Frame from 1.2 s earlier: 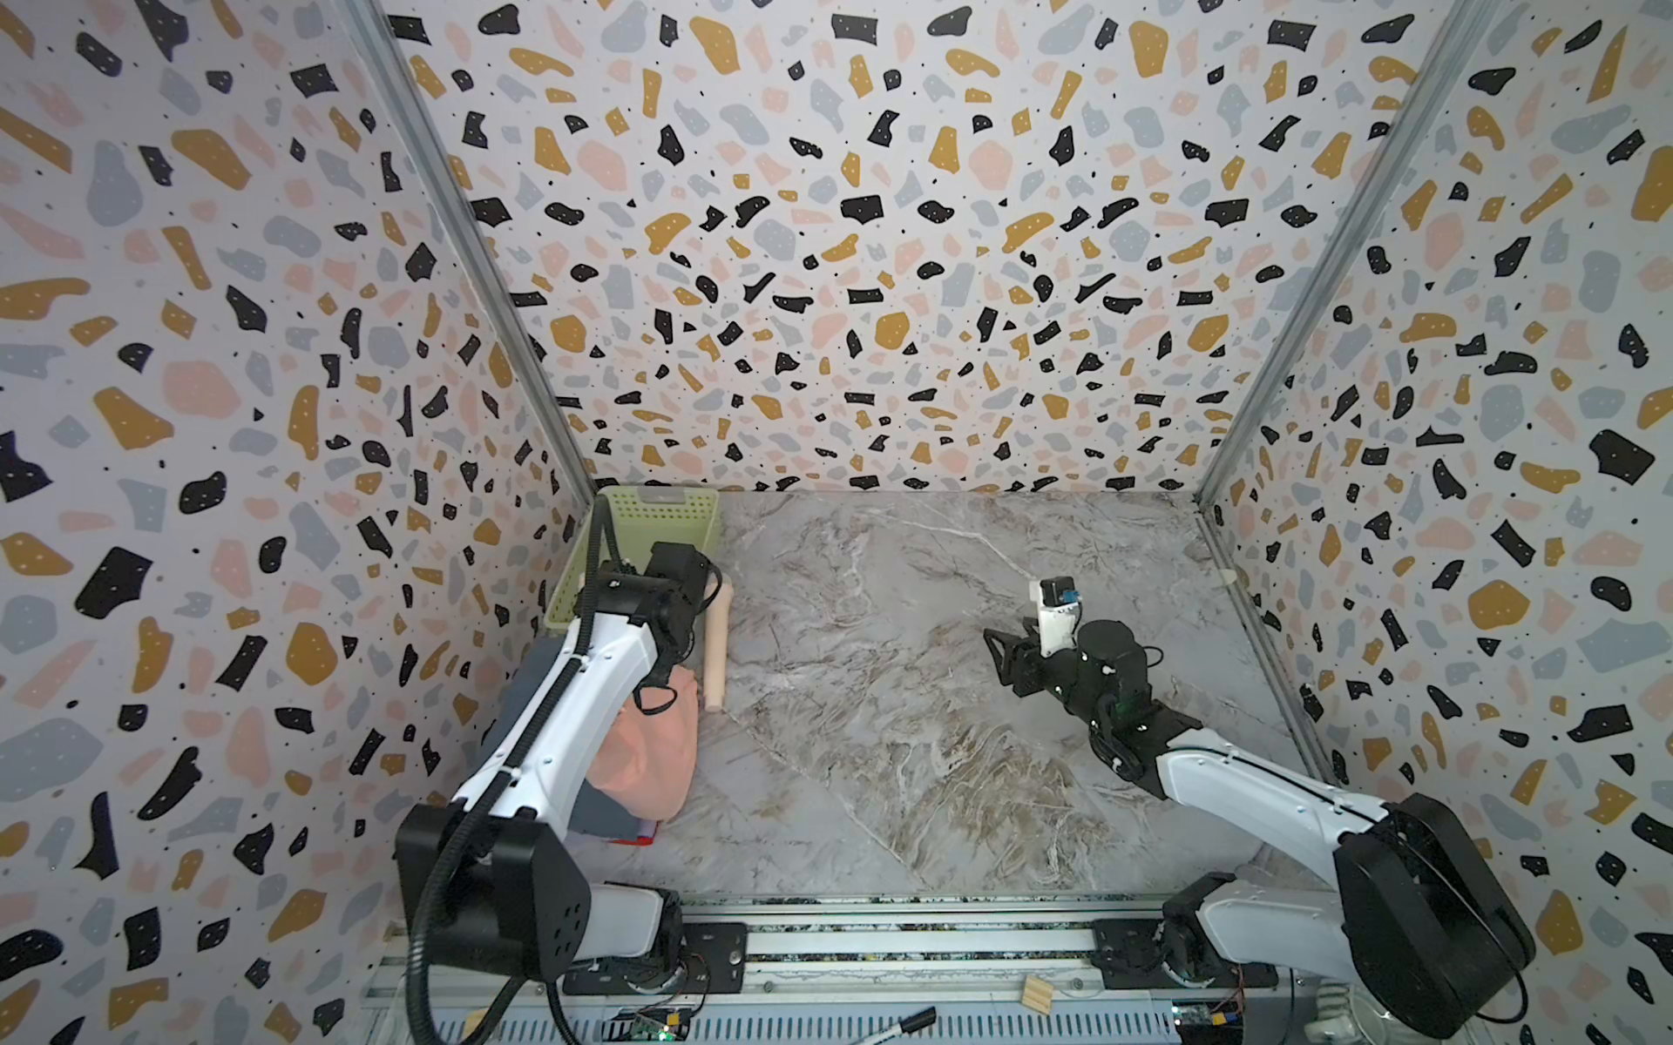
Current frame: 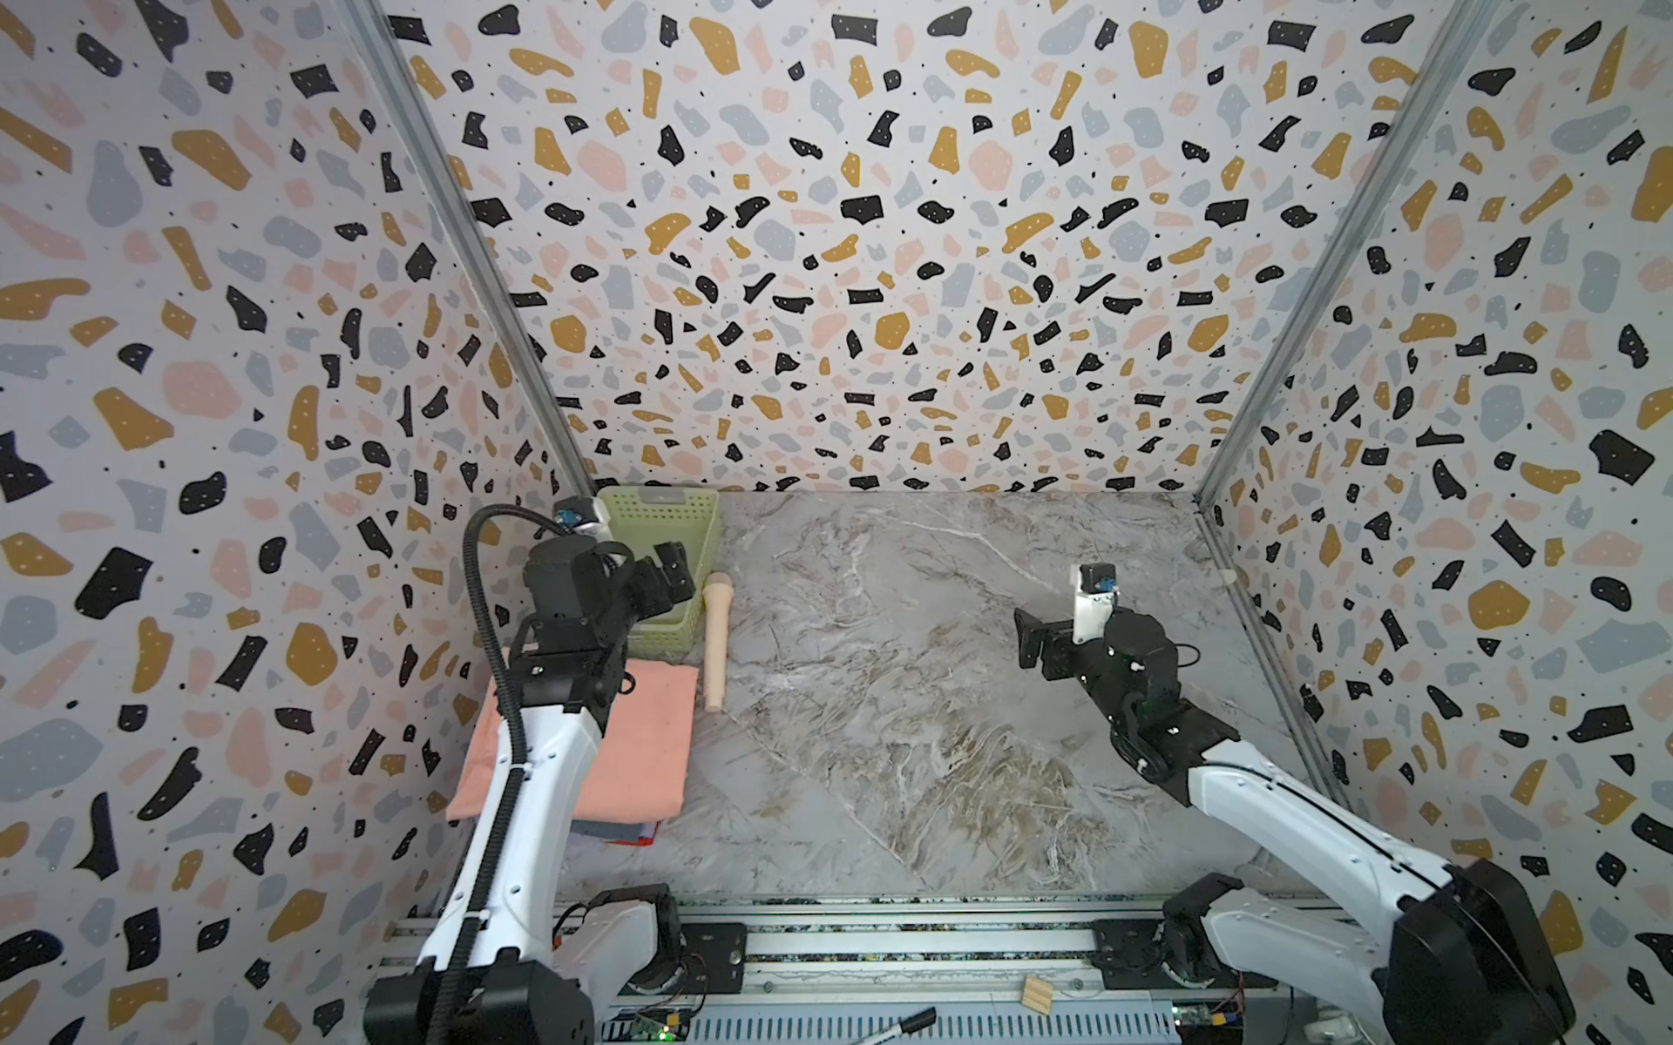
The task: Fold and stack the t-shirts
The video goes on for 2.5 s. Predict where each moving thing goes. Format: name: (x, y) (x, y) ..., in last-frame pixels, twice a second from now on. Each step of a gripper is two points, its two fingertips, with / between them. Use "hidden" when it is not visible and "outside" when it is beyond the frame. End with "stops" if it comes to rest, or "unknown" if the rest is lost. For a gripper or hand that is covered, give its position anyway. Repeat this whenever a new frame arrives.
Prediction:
robot's left gripper: (615, 571)/(682, 549) (673, 592)/(742, 584) (641, 634)/(714, 623) (596, 688)/(665, 664) (610, 657)/(678, 637) (613, 660)/(680, 640)
robot's right gripper: (1020, 610)/(1083, 603) (1168, 598)/(1240, 628) (1179, 626)/(1243, 662) (1147, 648)/(1211, 672) (1102, 642)/(1166, 648) (1102, 637)/(1166, 642)

